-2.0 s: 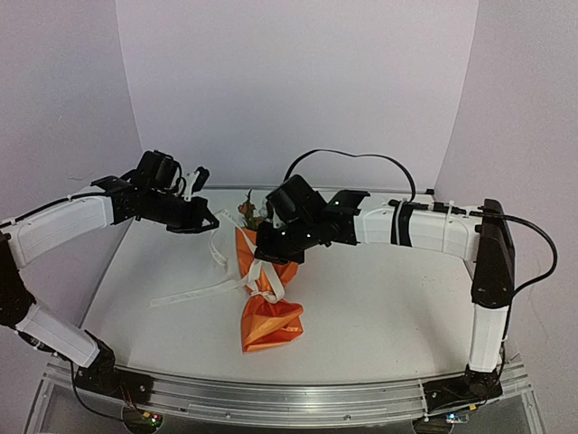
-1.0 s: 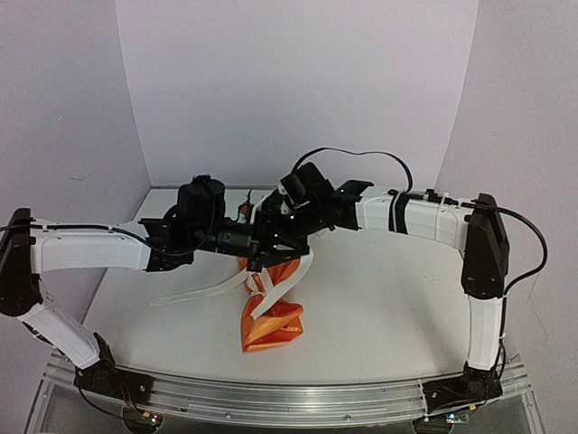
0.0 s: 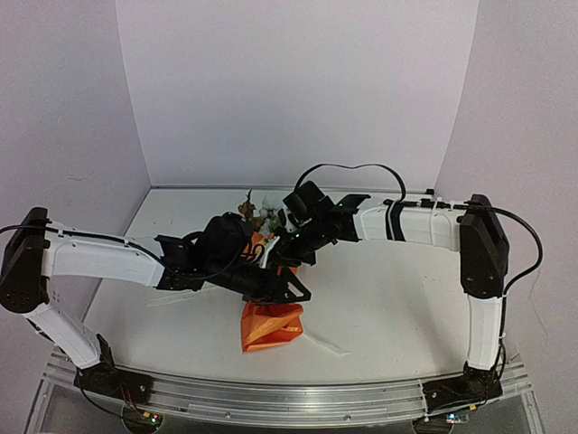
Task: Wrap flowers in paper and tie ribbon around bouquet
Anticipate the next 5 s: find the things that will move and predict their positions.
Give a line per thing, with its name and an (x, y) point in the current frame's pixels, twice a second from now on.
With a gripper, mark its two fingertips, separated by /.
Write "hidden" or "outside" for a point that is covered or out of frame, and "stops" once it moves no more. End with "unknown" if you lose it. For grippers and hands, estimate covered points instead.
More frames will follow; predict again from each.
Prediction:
left gripper: (311, 295)/(309, 298) (290, 285)/(288, 289) (269, 276)/(268, 279) (248, 266)/(247, 270) (240, 263)/(239, 267) (238, 263)/(237, 267) (238, 264)/(238, 268) (238, 266)/(237, 270) (236, 274)/(235, 278) (231, 288)/(230, 291) (223, 295)/(223, 299)
right gripper: (269, 259)/(273, 262) (259, 257)/(262, 261) (249, 255)/(252, 259) (239, 253)/(242, 258) (243, 271)/(246, 276) (245, 285)/(251, 292) (244, 293)/(255, 304) (247, 295)/(260, 308) (255, 298)/(268, 311) (256, 299)/(264, 308) (256, 299)/(262, 305)

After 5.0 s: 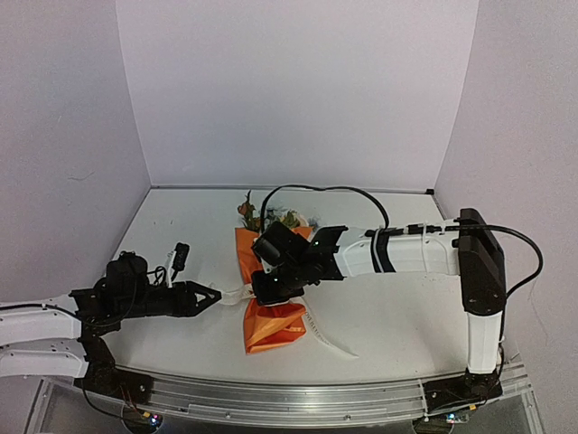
left gripper: (221, 294)/(221, 297) (235, 289)/(234, 293) (249, 283)/(248, 287) (258, 278)/(256, 284) (261, 282)/(259, 286) (261, 284)/(259, 288) (259, 281)/(257, 285) (257, 276)/(256, 280) (260, 273)/(259, 277) (263, 271)/(261, 275) (264, 269)/(262, 275)
right gripper: (256, 299)/(262, 305) (259, 303)/(263, 309) (261, 306)/(264, 314) (260, 305)/(263, 314) (260, 304)/(263, 313) (260, 299)/(263, 307) (258, 293)/(261, 300) (256, 289)/(259, 295) (258, 290)/(260, 296) (259, 289)/(261, 295) (257, 284)/(260, 290)

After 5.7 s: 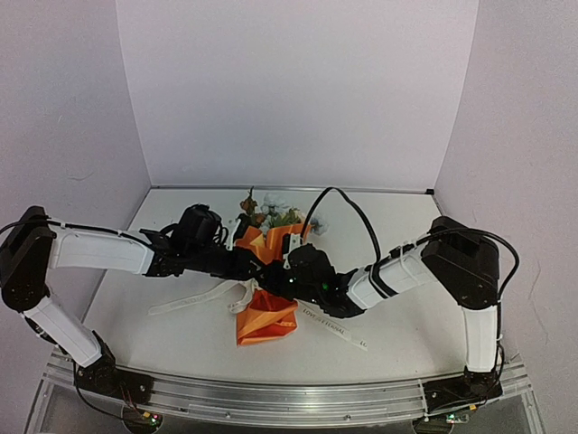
left gripper: (266, 267)/(263, 274) (245, 250)/(243, 255) (234, 244)/(233, 247) (239, 251)/(238, 255) (244, 259)/(243, 263) (245, 263)/(244, 266) (248, 264)/(246, 268) (247, 262)/(245, 266) (244, 258)/(242, 262) (246, 262)/(244, 266) (247, 266)/(246, 271)
right gripper: (255, 277)/(258, 284) (253, 276)/(257, 282) (252, 276)/(255, 281) (251, 275)/(255, 281) (250, 275)/(254, 280) (249, 275)/(253, 280) (249, 272)/(252, 278) (248, 270)/(250, 274) (246, 267)/(248, 271) (249, 268)/(250, 272) (252, 269)/(253, 273)

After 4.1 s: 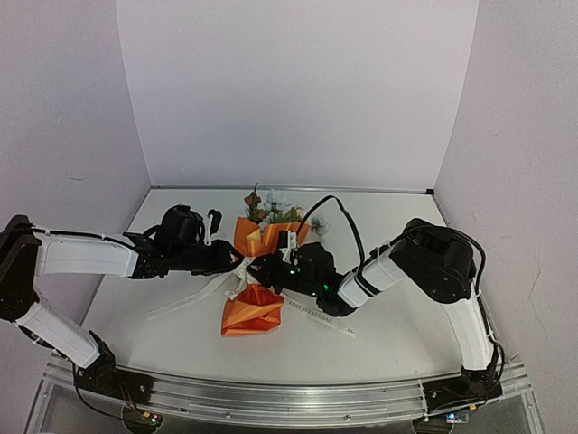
left gripper: (244, 258)/(242, 261) (246, 262)/(244, 267) (247, 266)/(246, 272) (247, 275)/(246, 280) (246, 279)/(245, 283) (242, 270)/(241, 274) (241, 267)/(240, 271) (242, 271)/(241, 274) (243, 274)/(242, 278) (243, 270)/(240, 274) (242, 263)/(238, 269)

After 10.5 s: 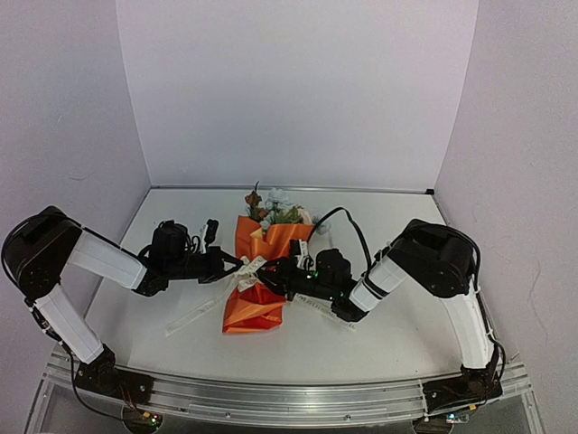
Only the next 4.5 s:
left gripper: (244, 262)/(242, 265) (244, 261)/(242, 264) (244, 263)/(243, 267) (245, 262)/(244, 265) (245, 261)/(244, 265) (245, 262)/(244, 266) (245, 259)/(244, 262) (239, 258)/(238, 261) (234, 256)/(233, 260) (228, 253)/(228, 257)
right gripper: (257, 267)/(256, 274) (269, 278)/(274, 288) (250, 276)/(250, 279) (245, 285)/(247, 290) (249, 287)/(252, 292) (260, 287)/(262, 291) (269, 288)/(271, 292) (275, 290)/(277, 294) (281, 292)/(283, 297) (287, 297)/(290, 302)

